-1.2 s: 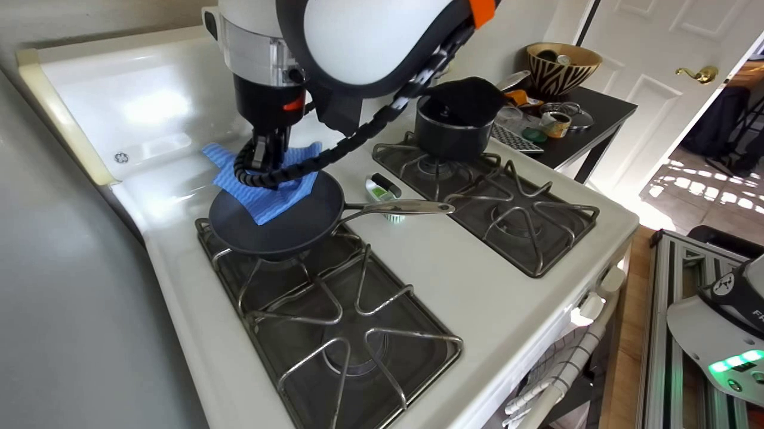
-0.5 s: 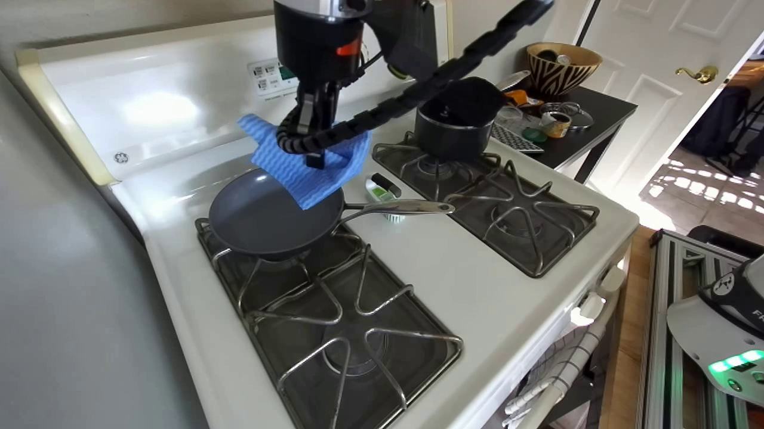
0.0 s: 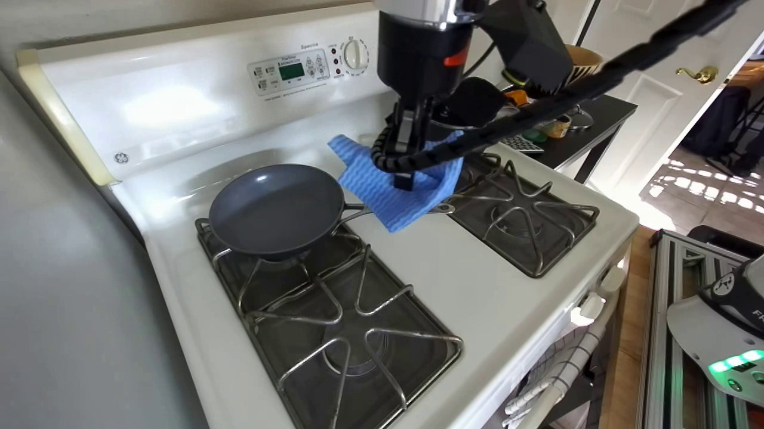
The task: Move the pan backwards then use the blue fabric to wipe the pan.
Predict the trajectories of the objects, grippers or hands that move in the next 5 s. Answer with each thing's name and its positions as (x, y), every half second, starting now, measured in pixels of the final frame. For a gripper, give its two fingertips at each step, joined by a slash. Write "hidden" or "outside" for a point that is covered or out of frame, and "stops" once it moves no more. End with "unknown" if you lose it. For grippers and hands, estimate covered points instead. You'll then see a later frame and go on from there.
blue cloth: (398, 181) (460, 209) (497, 228) (493, 234) (492, 243) (492, 254) (488, 265) (475, 285) stops
gripper: (404, 182)/(404, 182) (473, 215)/(473, 215) (508, 240)/(508, 240) (498, 240)/(498, 240) (494, 246)/(494, 246) (494, 258)/(494, 258) (492, 271)/(492, 271) (487, 268)/(485, 281) (482, 249)/(476, 287) (496, 238)/(488, 279) (497, 178)/(487, 218)

